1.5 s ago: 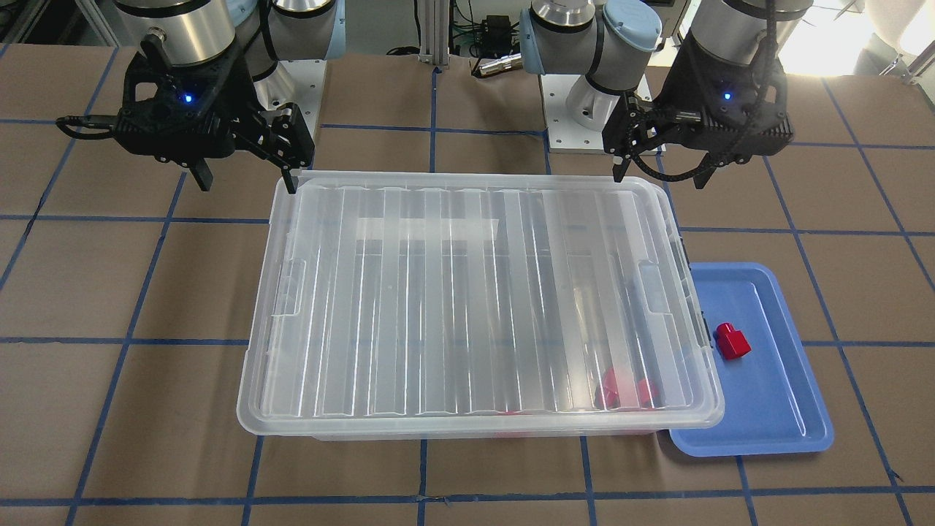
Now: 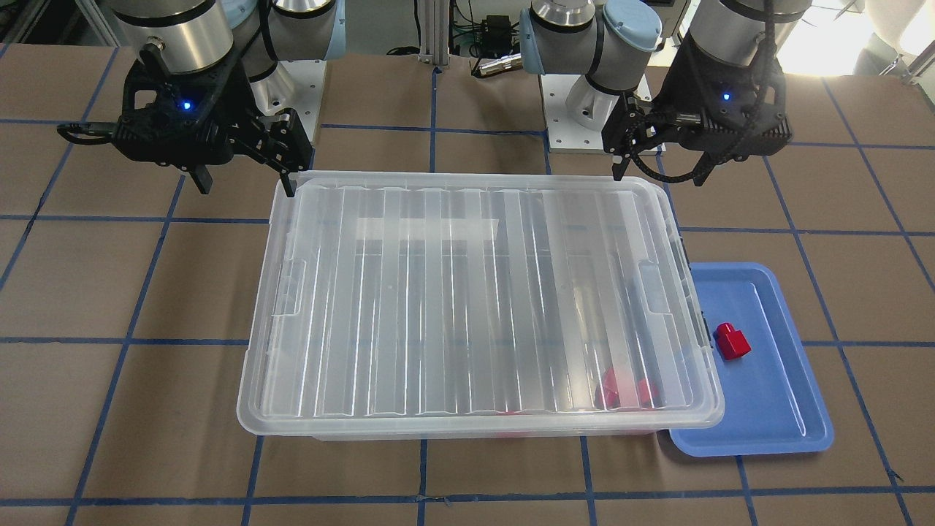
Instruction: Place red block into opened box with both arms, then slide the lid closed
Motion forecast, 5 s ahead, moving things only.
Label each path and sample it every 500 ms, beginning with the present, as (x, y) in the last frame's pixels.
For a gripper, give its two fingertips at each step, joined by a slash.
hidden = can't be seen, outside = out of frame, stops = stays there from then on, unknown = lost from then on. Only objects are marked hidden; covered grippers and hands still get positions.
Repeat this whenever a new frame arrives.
clear plastic lid: (476, 297) (476, 297) (476, 297) (458, 296) (434, 296) (410, 295) (375, 295) (340, 294) (329, 294) stops
red block: (732, 342) (732, 342) (732, 342) (732, 342) (732, 342) (732, 342) (732, 342) (732, 342) (742, 340) (752, 330) (742, 306)
robot's left gripper: (691, 182)/(618, 177) (690, 182)/(617, 177) (701, 187)/(628, 182) (782, 223)/(716, 217) (814, 275)/(759, 265) (803, 310)/(751, 299) (773, 324)/(727, 322) (758, 335)/(717, 343) (745, 343)/(723, 347) (764, 335)/(747, 337) (740, 301)/(719, 301)
robot's right gripper: (289, 192)/(211, 188) (296, 230)/(223, 227) (309, 284)/(244, 281) (289, 294)/(223, 290) (258, 296)/(191, 291) (210, 295)/(139, 288) (147, 291)/(74, 285) (125, 288)/(52, 279) (122, 287)/(47, 278) (150, 235)/(68, 229) (225, 199)/(142, 197)

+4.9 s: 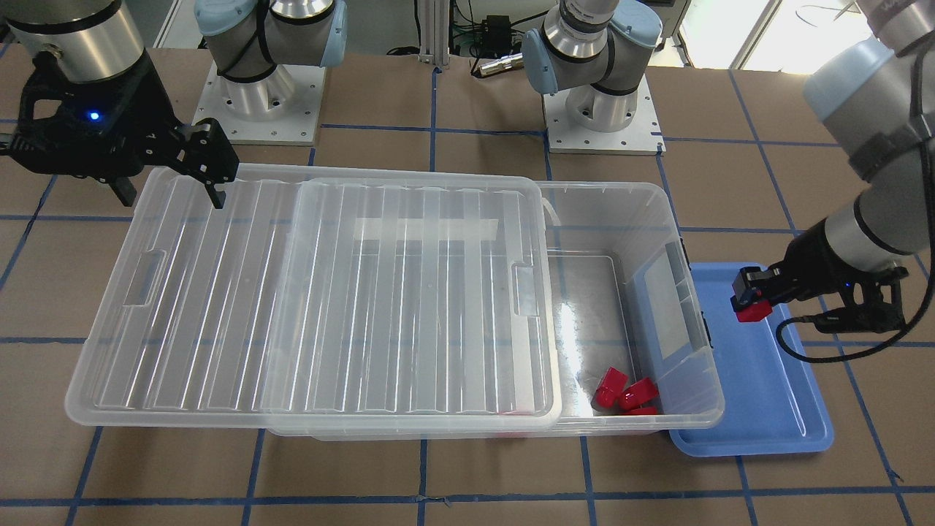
red block: (751, 307) (697, 302) (642, 296) (608, 294) (598, 296) (592, 304) stops
robot's left gripper: (752, 306)/(732, 307) (663, 286)/(640, 285) (629, 289)/(608, 288) (612, 292)/(593, 291) (605, 292)/(586, 292) (606, 295)/(583, 294) (642, 291)/(587, 288) (666, 246)/(601, 244) (683, 214)/(611, 211) (685, 203)/(613, 199) (692, 199)/(619, 196)

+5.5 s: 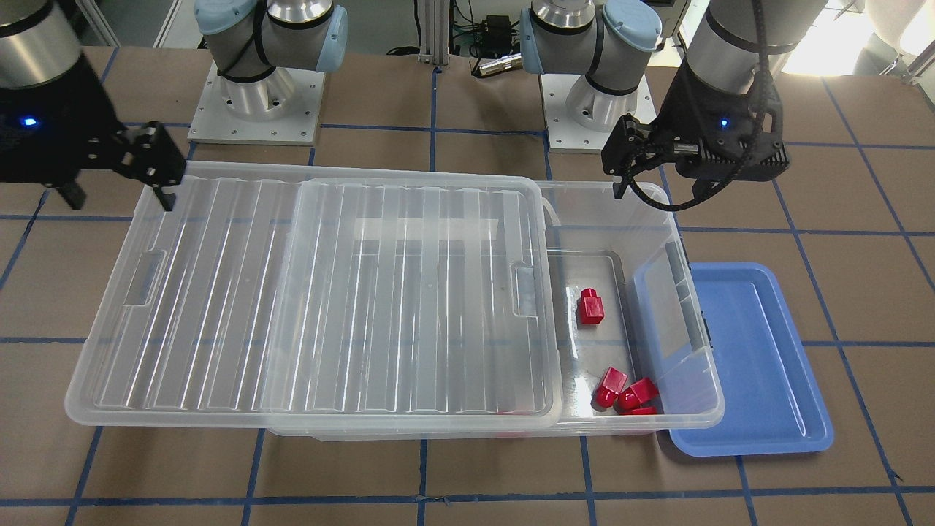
clear plastic lid: (329, 294) (329, 294) (339, 294) (355, 295) (372, 296) (433, 297) (461, 297) stops
robot's right gripper: (169, 204)/(85, 203) (91, 223)/(16, 222) (88, 252)/(18, 250) (109, 258)/(44, 256) (149, 266)/(86, 267) (222, 275)/(158, 272) (247, 280)/(183, 277) (238, 271)/(167, 272) (277, 205)/(197, 210) (288, 190)/(207, 195) (288, 190)/(208, 196)

